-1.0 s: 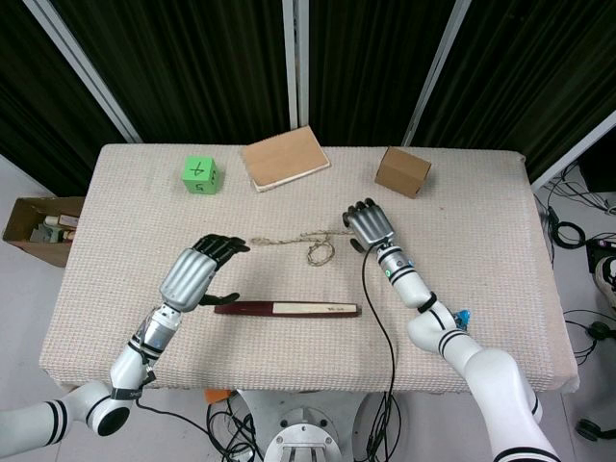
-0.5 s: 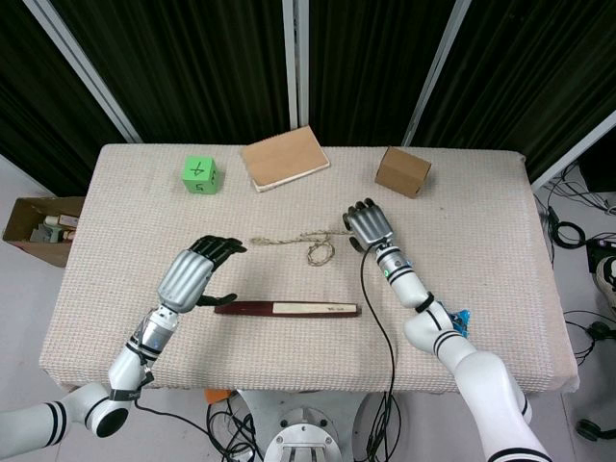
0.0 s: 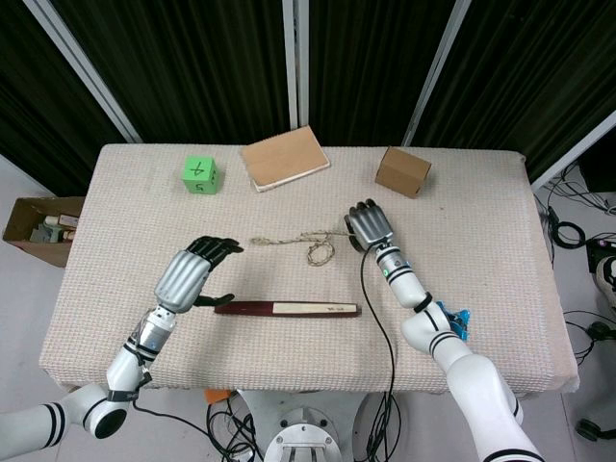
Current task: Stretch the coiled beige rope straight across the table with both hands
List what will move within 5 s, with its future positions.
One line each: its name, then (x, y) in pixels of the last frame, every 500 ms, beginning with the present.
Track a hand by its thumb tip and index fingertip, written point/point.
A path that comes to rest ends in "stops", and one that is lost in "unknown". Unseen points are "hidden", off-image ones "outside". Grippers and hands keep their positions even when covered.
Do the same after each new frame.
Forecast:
beige rope: (309, 244) (314, 240) (318, 239) (321, 239) (321, 239) (324, 237) (321, 240) (315, 251) (314, 252) (316, 252) (319, 252)
left robot hand: (234, 296)/(244, 249) (244, 283)/(252, 244) (278, 253)/(281, 234) (285, 250)/(286, 239) (286, 245)/(286, 240) (276, 241)/(276, 236) (222, 243)/(222, 238) (189, 249)/(189, 244) (174, 250)/(173, 245) (171, 253)/(172, 236) (156, 252)/(156, 222)
right robot hand: (350, 236)/(348, 229) (366, 218)/(362, 208) (373, 216)/(370, 206) (380, 216)/(376, 206) (383, 216)/(379, 206) (389, 218)/(387, 209) (433, 237)/(432, 229) (445, 248)/(446, 241) (452, 255)/(453, 249) (451, 260)/(452, 246) (467, 262)/(467, 233)

